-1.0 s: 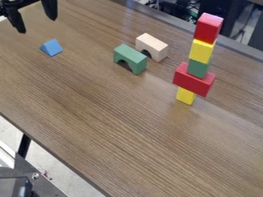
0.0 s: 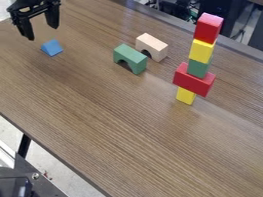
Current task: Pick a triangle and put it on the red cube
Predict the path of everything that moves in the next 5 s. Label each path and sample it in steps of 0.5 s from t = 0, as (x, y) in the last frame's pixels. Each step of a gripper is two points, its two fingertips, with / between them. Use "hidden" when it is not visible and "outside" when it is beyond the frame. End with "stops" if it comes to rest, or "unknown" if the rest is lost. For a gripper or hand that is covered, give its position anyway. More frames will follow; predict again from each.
blue triangular block: (51, 48) (51, 48) (51, 48) (52, 48) (58, 33) (71, 4) hidden hidden hidden hidden hidden
black gripper: (32, 40)/(55, 28) (36, 45)/(59, 34) (39, 49)/(60, 37) (41, 49)/(58, 39) (50, 36)/(62, 29) (63, 8)/(74, 1) outside outside outside outside outside

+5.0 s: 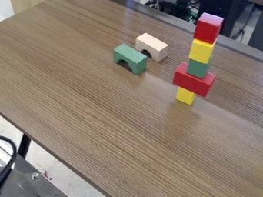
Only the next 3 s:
black gripper: outside outside (208, 6)/(217, 0) (207, 9)/(218, 0) (207, 10)/(218, 1) stops

